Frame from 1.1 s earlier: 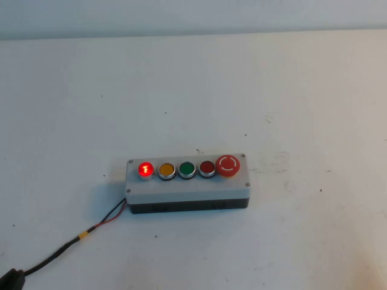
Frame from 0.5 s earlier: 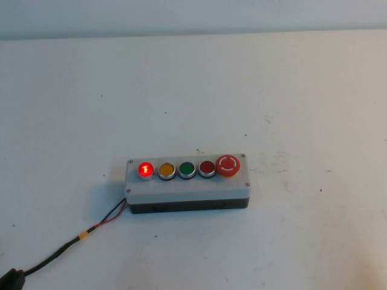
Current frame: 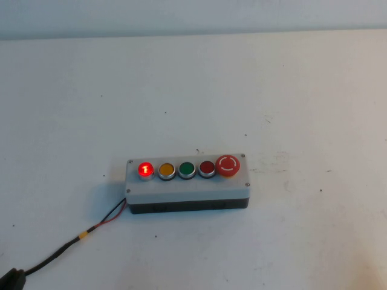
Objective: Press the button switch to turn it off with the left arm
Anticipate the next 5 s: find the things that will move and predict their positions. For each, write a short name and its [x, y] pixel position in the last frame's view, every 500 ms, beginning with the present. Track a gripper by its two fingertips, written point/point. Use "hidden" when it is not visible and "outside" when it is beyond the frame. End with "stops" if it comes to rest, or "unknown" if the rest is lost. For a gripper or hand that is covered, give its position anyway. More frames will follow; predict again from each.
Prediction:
robot's left gripper: [20, 275]/[20, 275] [5, 241]/[5, 241] [27, 201]/[27, 201] [99, 145]/[99, 145] [144, 156]/[144, 156] [143, 157]/[143, 157] [143, 156]/[143, 156] [148, 161]/[148, 161] [149, 163]/[149, 163] [156, 165]/[156, 165] [137, 101]/[137, 101]

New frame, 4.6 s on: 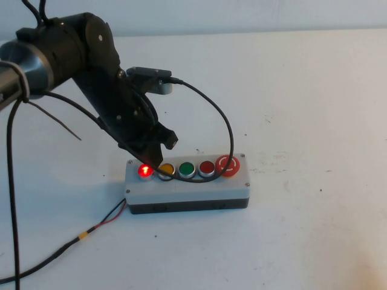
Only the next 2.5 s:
robot's left gripper: [155, 163]/[155, 163] [124, 92]/[124, 93] [51, 180]/[51, 180] [46, 202]/[46, 202] outside [20, 275]/[20, 275]

